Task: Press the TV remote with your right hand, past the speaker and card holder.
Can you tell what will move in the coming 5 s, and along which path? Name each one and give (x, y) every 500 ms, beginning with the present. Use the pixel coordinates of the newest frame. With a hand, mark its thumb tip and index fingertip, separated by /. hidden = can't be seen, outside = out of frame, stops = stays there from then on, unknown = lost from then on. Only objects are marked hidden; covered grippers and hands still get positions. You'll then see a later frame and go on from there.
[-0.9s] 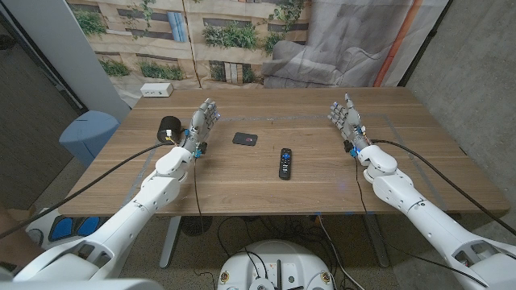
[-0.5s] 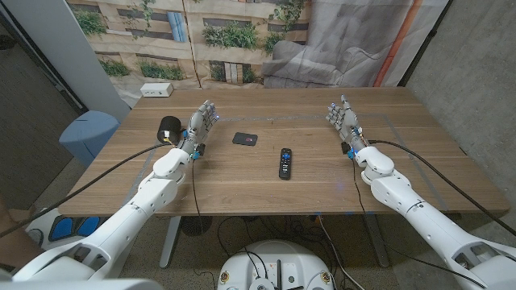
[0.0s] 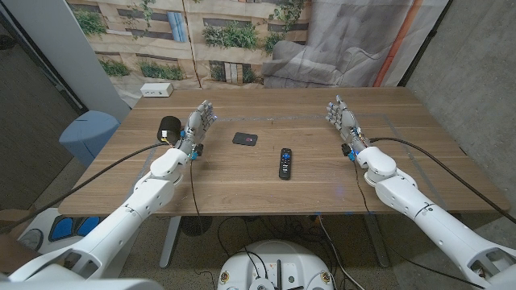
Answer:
right robot hand: (337, 96)/(330, 103) (331, 97)/(326, 103) (318, 103)/(317, 104) (302, 113)/(306, 108) (290, 125)/(296, 115) (287, 136)/(292, 125) (285, 146)/(291, 132) (281, 152)/(287, 140) (280, 159)/(286, 147) stops

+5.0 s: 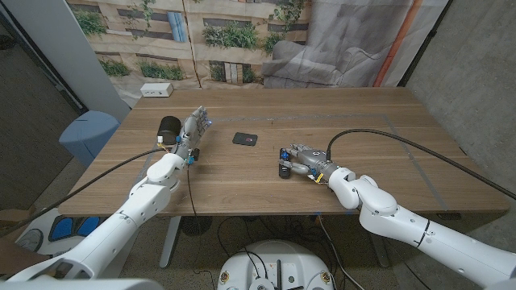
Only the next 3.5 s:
right robot hand: (279, 161)/(285, 150) (279, 161)/(285, 150) (279, 160)/(285, 150) (279, 160)/(285, 150) (279, 160)/(285, 150) (280, 155)/(287, 147) (280, 145)/(287, 139) (280, 136)/(286, 130)

